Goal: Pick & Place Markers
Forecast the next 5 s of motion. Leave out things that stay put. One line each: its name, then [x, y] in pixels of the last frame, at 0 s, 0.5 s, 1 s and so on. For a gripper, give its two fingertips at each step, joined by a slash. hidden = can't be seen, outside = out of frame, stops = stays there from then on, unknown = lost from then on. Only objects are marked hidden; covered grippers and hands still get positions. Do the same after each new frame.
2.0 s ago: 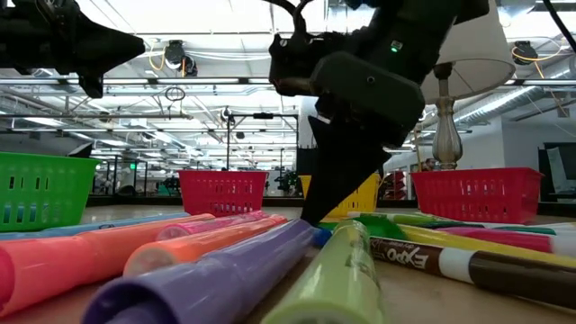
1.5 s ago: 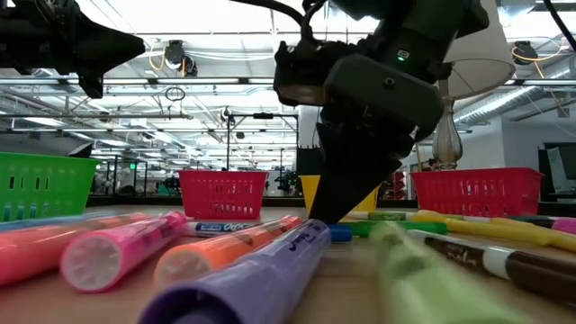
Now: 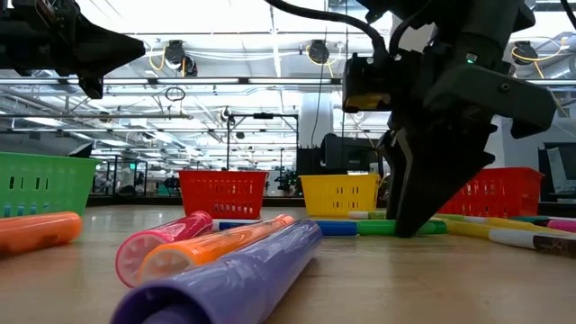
green marker: [376, 228] [340, 222] [317, 116] [331, 105] [342, 150] hidden hidden hidden hidden hidden hidden
orange Sharpie highlighter: [39, 233] [57, 239] [53, 237] [43, 234] [40, 233] [51, 237] [50, 236] [41, 233] [42, 234] [49, 237] [41, 234]
pale green highlighter: hidden hidden [540, 253] [546, 251] hidden [560, 249] [546, 253] [564, 249] [555, 250] [547, 252] [564, 248]
robot's left gripper: [145, 49]/[143, 44] [145, 49]/[143, 44] [145, 51]/[143, 46] [145, 51]/[143, 46] [145, 51]/[143, 46] [145, 51]/[143, 46] [145, 55]/[143, 50] [146, 62]/[144, 57] [146, 76]/[145, 72] stops
robot's right gripper: [406, 265]/[400, 260] [377, 246]/[376, 245] [334, 126]/[334, 127] [352, 101]/[355, 102] [346, 158]/[349, 160] [344, 168]/[354, 175] [348, 35]/[349, 48] [494, 59]/[488, 63] outside outside outside

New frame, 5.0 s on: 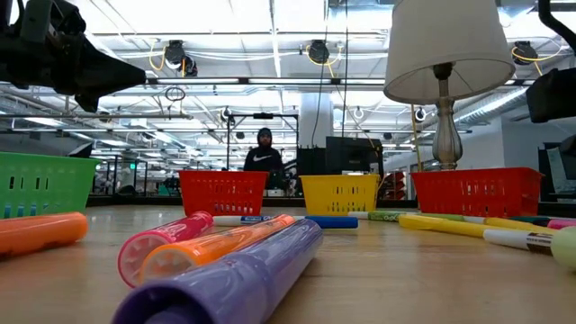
white-barreled marker: hidden hidden [552, 203] [538, 193] [521, 181] [504, 168] hidden hidden hidden hidden hidden
pale green highlighter: [564, 248] [563, 248] [563, 248] [562, 248] [561, 248] [561, 248] [553, 250] stops
robot's right gripper: outside outside outside outside [483, 100]/[480, 99] [496, 176]/[492, 175] [485, 176]/[468, 172] outside outside outside outside

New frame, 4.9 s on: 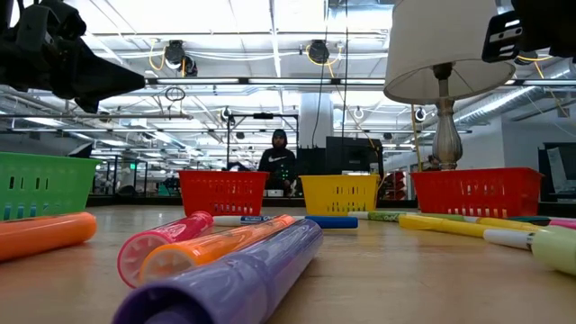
light blue highlighter: hidden hidden hidden hidden hidden hidden hidden hidden [23, 134] [38, 9] hidden
robot's left gripper: [145, 82]/[144, 79] [149, 28]/[149, 28] outside outside outside outside outside outside outside outside outside

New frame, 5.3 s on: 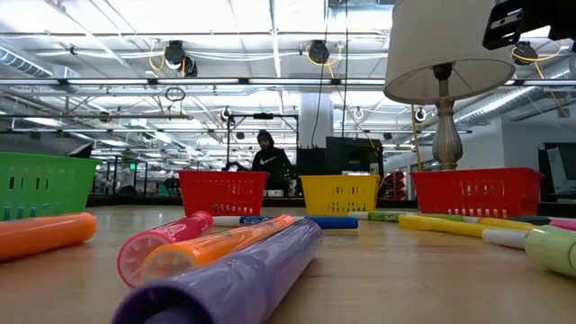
light blue highlighter: hidden [58, 37] [38, 100] [14, 142] [18, 187] stops
robot's left gripper: outside [42, 56]/[35, 54] [21, 101]/[7, 102] outside [20, 116]/outside [80, 9]/[80, 8] [90, 8]/[90, 7] [108, 48]/[108, 48] [134, 15]/[134, 15] [115, 60]/[115, 60] [115, 63]/[113, 62]
robot's right gripper: outside outside outside outside outside outside outside [499, 20]/[499, 20] [481, 20]/[481, 20] [474, 19]/[474, 19] [445, 37]/[445, 37]

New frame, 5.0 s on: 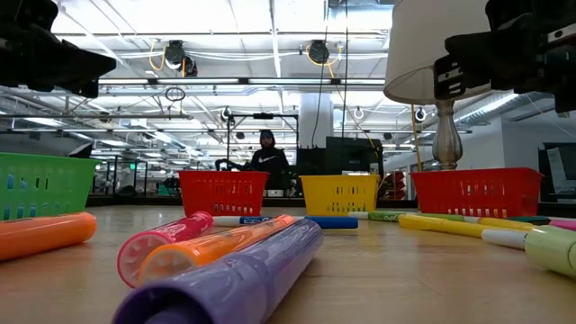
robot's left gripper: [115, 63]/[113, 62] [117, 64]/[114, 62] [120, 65]/[118, 63] [123, 59]/[121, 57] [128, 59]/[126, 57] [127, 58]/[126, 57] [127, 62]/[126, 60] stops
robot's right gripper: [445, 37]/[445, 37] [408, 47]/[408, 47] [366, 66]/[366, 66] [367, 52]/[367, 52] [343, 64]/[343, 64] [300, 93]/[300, 93] [290, 144]/[290, 146] [280, 169]/[286, 174] [290, 214]/[296, 211] [306, 240]/[309, 235] [306, 240]/[307, 240]

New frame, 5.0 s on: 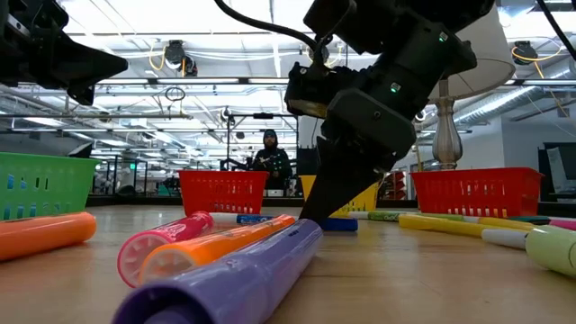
blue Expo marker: [281, 221] [261, 188] [240, 155] [226, 135] [233, 170] [229, 210] stops
robot's left gripper: [127, 64]/[126, 62] [127, 64]/[126, 62] [127, 59]/[126, 57] [127, 57]/[126, 55] [127, 57]/[126, 55] [127, 57]/[126, 55] [127, 61]/[126, 59] [128, 62]/[126, 60] [133, 79]/[132, 77] [133, 83]/[132, 82] [134, 87]/[134, 86]
robot's right gripper: [306, 240]/[307, 240] [268, 167]/[269, 168] [242, 63]/[244, 65] [229, 149]/[230, 150] [226, 154]/[234, 159] [229, 48]/[234, 56] outside outside [417, 12]/[417, 12] [426, 36]/[426, 36] [434, 27]/[434, 27]

